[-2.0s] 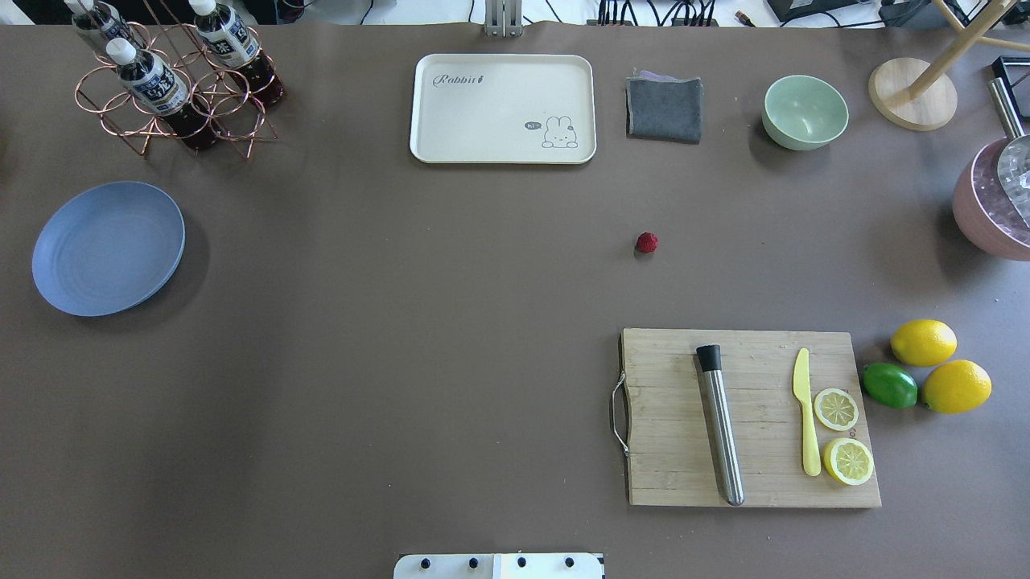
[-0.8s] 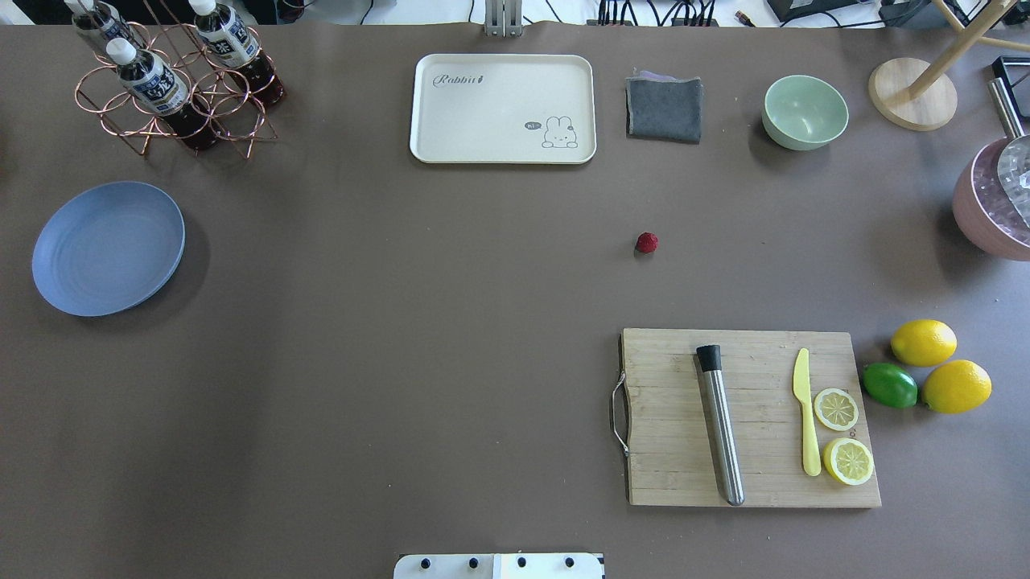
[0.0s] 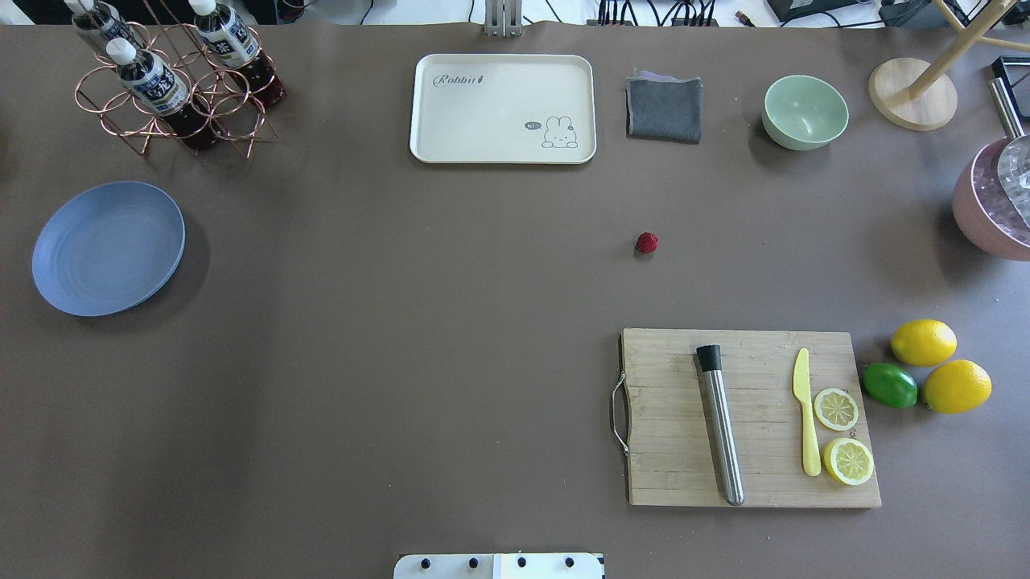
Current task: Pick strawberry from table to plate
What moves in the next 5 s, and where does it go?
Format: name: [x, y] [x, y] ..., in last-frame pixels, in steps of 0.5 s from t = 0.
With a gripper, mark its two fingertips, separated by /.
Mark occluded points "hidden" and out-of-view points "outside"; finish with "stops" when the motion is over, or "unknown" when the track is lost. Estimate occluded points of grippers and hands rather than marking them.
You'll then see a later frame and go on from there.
robot's left gripper: outside outside outside outside outside outside outside outside/[21, 248] outside/[48, 253] [4, 248]/[54, 251] [13, 248]/[55, 250]

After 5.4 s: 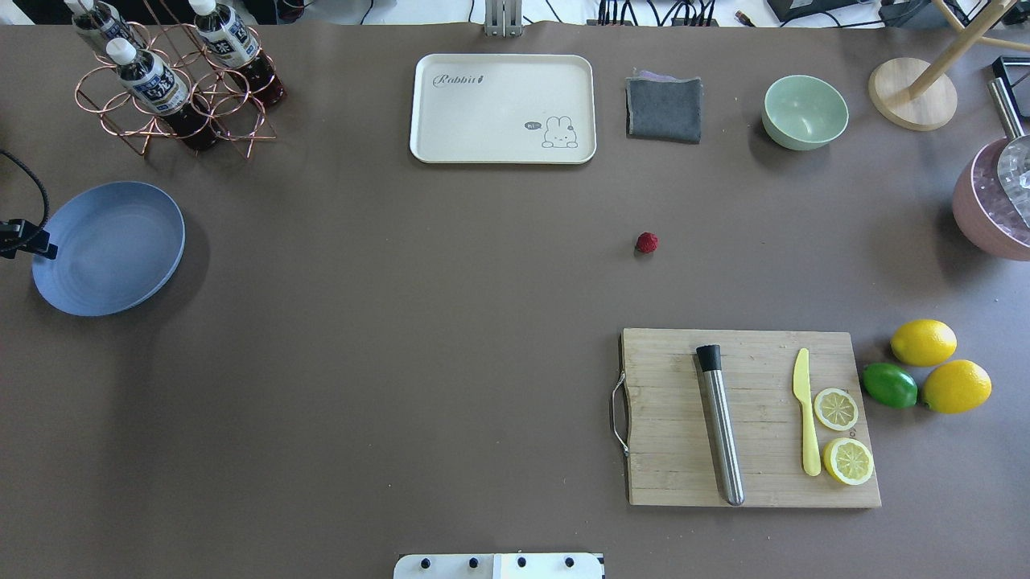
blue plate: [108, 248] [108, 248] [131, 245] [153, 222] [277, 247] [440, 287] [467, 302] [489, 317] stops
robot's left gripper: [16, 250]/[54, 250] [37, 248]/[49, 248] [60, 242]/[62, 242] [78, 219]/[80, 219] [202, 246]/[204, 246] [360, 291]/[362, 290] [405, 310]/[406, 310] [411, 319]/[414, 318] [398, 322]/[430, 317] [390, 320]/[436, 313] [386, 314]/[432, 306]
robot's right gripper: outside outside outside outside outside [918, 219]/[980, 222] [765, 248]/[823, 253] [688, 251]/[743, 255] [645, 237]/[699, 239] [633, 240]/[680, 240] [640, 244]/[659, 244]

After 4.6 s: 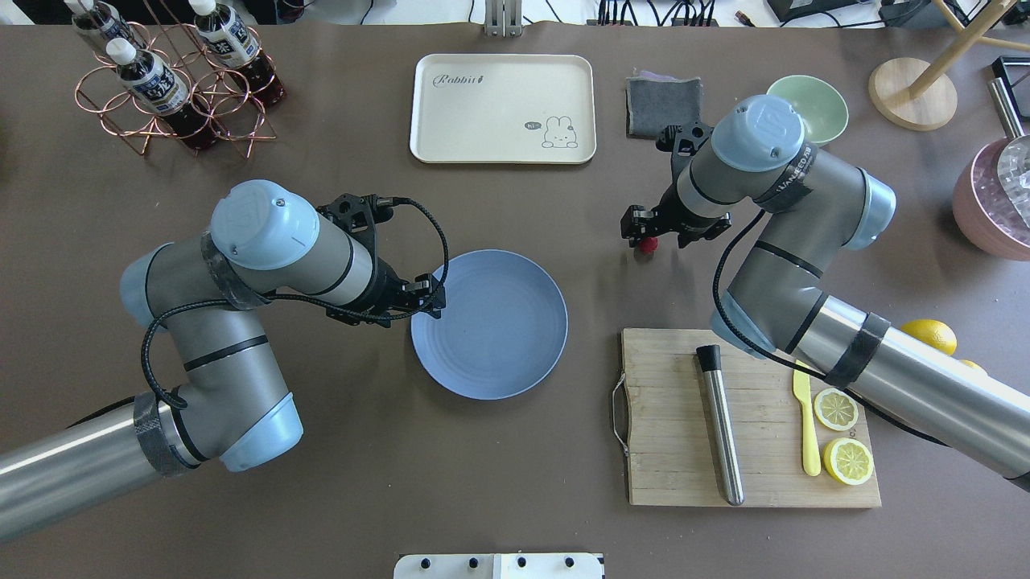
red strawberry: [647, 243] [647, 240] [610, 222] [530, 269] [509, 296] hidden [491, 320] stops
robot's left gripper: [390, 319]/[435, 312] [384, 309]/[430, 301] [295, 251]/[342, 241] [155, 196]/[211, 200] [93, 188]/[153, 196] [86, 190]/[146, 198] [84, 189]/[144, 196] [26, 160]/[92, 168] outside outside outside
robot's right gripper: [632, 241]/[678, 242] [639, 242]/[657, 242] [601, 224]/[619, 226] [518, 268]/[539, 271] [480, 316]/[500, 319] [481, 321]/[501, 323] [469, 304]/[525, 311] [617, 216]/[681, 222] [898, 184]/[960, 177] outside outside

